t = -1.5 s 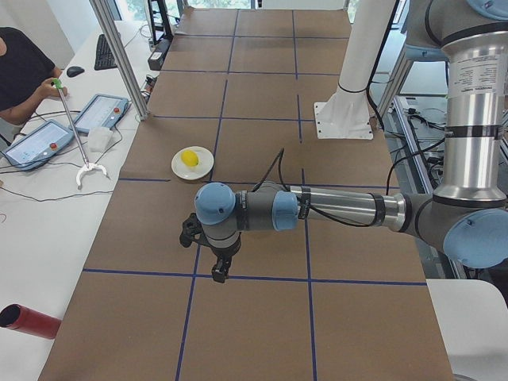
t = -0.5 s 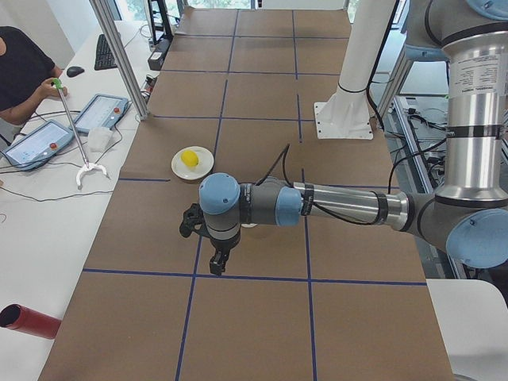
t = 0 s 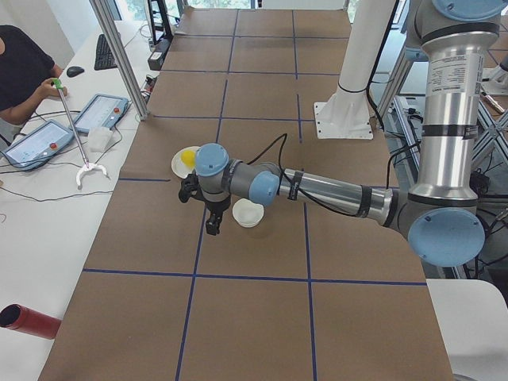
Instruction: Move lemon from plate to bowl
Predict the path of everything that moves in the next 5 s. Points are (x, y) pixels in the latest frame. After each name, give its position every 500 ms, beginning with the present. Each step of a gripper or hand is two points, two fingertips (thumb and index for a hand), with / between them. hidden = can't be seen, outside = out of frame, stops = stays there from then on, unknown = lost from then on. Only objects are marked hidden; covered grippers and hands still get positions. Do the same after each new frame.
yellow lemon: (190, 158) (190, 158) (190, 158) (190, 158) (190, 159) (191, 160) (205, 168) (219, 176) (231, 185) (239, 196) (246, 207)
black robot gripper: (211, 234)/(215, 230) (200, 208)/(205, 204) (189, 183)/(196, 178) (179, 159)/(187, 154) (179, 160)/(187, 156) (179, 162)/(188, 158) (194, 172)/(201, 167) (209, 183)/(216, 176) (223, 194)/(228, 186) (232, 205)/(236, 197) (241, 217)/(243, 208)

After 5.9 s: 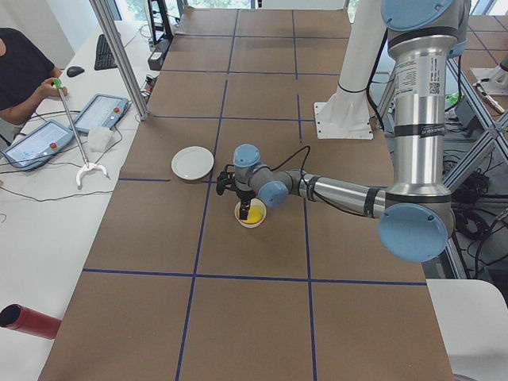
black robot gripper: (243, 219)/(246, 212) (236, 229)/(239, 222) (220, 278)/(224, 271) (220, 296)/(223, 290) (230, 292)/(232, 285) (239, 288)/(240, 282) (238, 287)/(239, 281) (237, 287)/(238, 280) (238, 287)/(239, 281) (241, 289)/(242, 283) (243, 291)/(244, 285)
person's hand: (56, 79)/(66, 90) (56, 79)/(66, 90) (56, 78)/(66, 89) (54, 77)/(65, 88) (52, 76)/(63, 87) (51, 75)/(62, 86) (51, 75)/(62, 85) (51, 75)/(63, 85) (50, 76)/(62, 85) (47, 76)/(60, 85) (45, 76)/(57, 85)

